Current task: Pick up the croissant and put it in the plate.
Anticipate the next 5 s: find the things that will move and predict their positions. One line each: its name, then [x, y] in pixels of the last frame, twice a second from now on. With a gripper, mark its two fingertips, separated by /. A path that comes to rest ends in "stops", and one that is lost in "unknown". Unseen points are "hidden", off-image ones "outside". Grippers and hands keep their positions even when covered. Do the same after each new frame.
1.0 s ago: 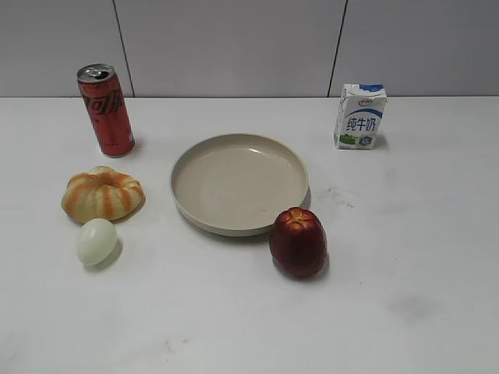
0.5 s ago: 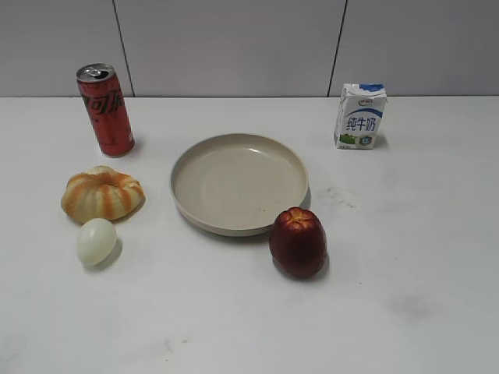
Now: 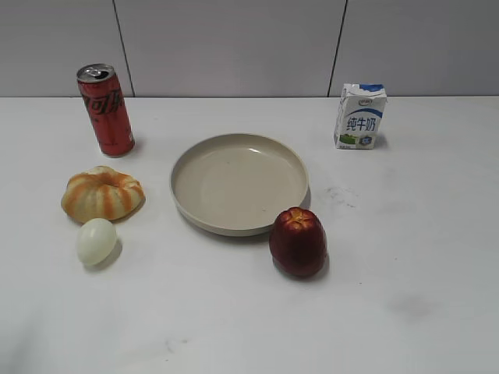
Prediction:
orange striped croissant: [103, 194] [103, 194] [103, 195] [103, 170] [152, 156] [228, 159] [230, 185] stops
robot's left gripper: outside outside/[41, 143] [67, 194]/[104, 194] [90, 193]/[98, 192] [135, 99]/[143, 97] [216, 162]/[223, 162] [202, 172]/[239, 173] [124, 73]/[168, 83] outside outside outside

